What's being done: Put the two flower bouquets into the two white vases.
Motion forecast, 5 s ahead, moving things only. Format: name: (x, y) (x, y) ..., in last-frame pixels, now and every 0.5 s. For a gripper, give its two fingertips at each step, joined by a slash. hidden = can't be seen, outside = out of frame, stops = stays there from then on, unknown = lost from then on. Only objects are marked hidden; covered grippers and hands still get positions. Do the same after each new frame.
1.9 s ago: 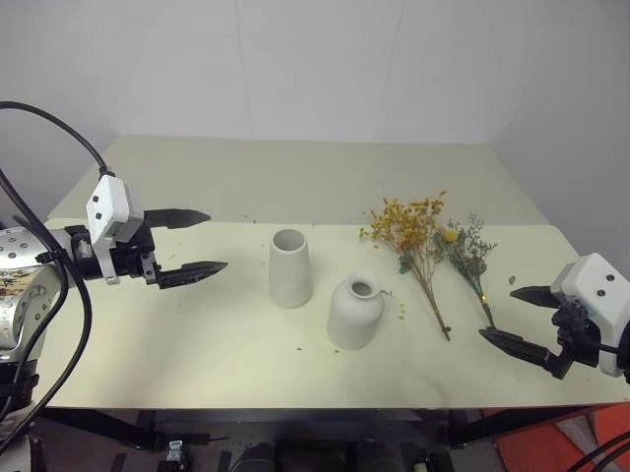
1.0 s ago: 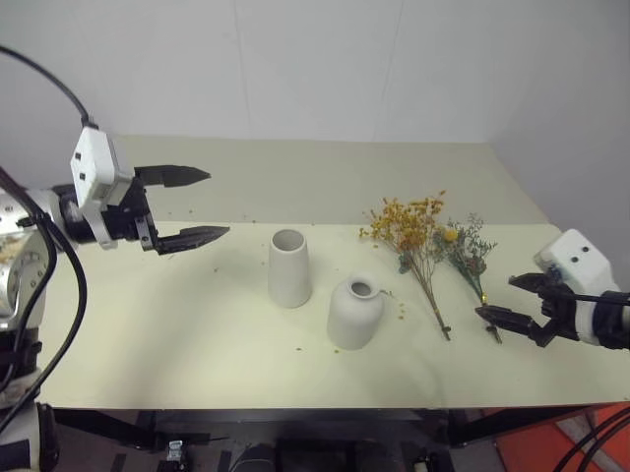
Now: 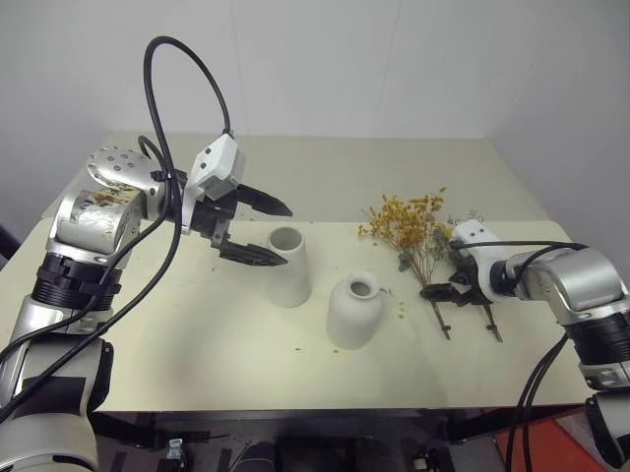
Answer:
yellow dried flower bouquet: (413, 245) (413, 245) (407, 238) (367, 145) (328, 53) (296, 56) (268, 81) (258, 100) (263, 141) (308, 184) (273, 188)
left gripper: (292, 214)/(288, 262) (299, 217)/(294, 266) (293, 213)/(290, 264) (242, 228)/(247, 274) (190, 242)/(204, 284) (187, 239)/(203, 281) (195, 232)/(211, 273) (200, 230)/(217, 272) (204, 227)/(219, 269) stops
right gripper: (448, 278)/(419, 293) (434, 281)/(416, 294) (428, 284)/(424, 287) (370, 212)/(365, 214) (312, 139)/(306, 141) (282, 153)/(276, 155) (265, 183)/(258, 185) (264, 193)/(253, 198) (294, 182)/(266, 203) (314, 205)/(292, 236) (302, 195)/(280, 228)

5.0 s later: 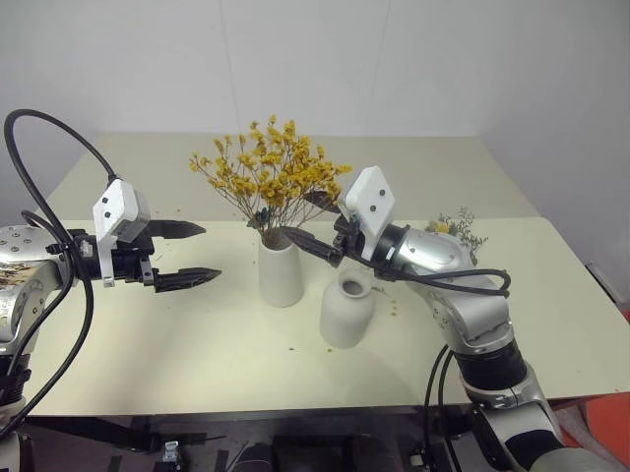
yellow dried flower bouquet: (273, 188) (287, 191) (292, 193) stops
green bouquet with yellow ball flower: (460, 259) (460, 259) (460, 259) (460, 259) (460, 259) (460, 259) (462, 254) (465, 246) (473, 162) (439, 128) (398, 126)
left gripper: (206, 230)/(222, 271) (213, 221)/(228, 264) (232, 223)/(240, 272) (251, 235)/(253, 290) (266, 249)/(264, 306) (281, 264)/(275, 322) (289, 267)/(283, 326) (293, 264)/(288, 323) (273, 254)/(270, 309) stops
right gripper: (302, 195)/(280, 228) (358, 183)/(334, 215) (424, 186)/(395, 212) (471, 210)/(440, 229) (474, 239)/(449, 254) (476, 269)/(457, 280) (473, 273)/(461, 280) (477, 265)/(471, 269) (466, 209)/(459, 211) (410, 194)/(403, 196) (372, 194)/(364, 196)

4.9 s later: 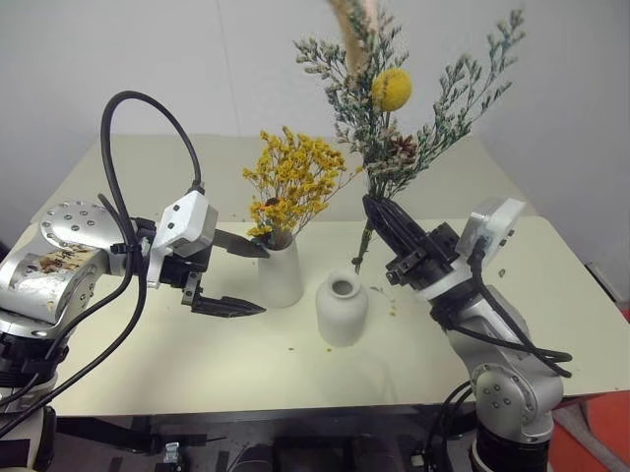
green bouquet with yellow ball flower: (397, 128) (402, 120) (405, 122) (394, 149) (383, 176) (374, 211) (374, 251) (377, 248) stops
left gripper: (270, 256)/(266, 310) (268, 255)/(265, 309) (268, 255)/(265, 309) (269, 253)/(265, 307) (270, 251)/(266, 305) (270, 251)/(265, 305) (272, 252)/(266, 305) (249, 246)/(246, 299) (226, 241)/(226, 292) (202, 234)/(204, 288) (196, 222)/(200, 277)
right gripper: (371, 196)/(363, 198) (376, 187)/(369, 188) (374, 189)/(367, 191) (367, 211)/(360, 213) (361, 234)/(353, 235) (366, 246)/(346, 261) (385, 257)/(348, 291) (455, 269)/(423, 314) (525, 282)/(498, 338) (548, 259)/(525, 318) (553, 252)/(529, 311)

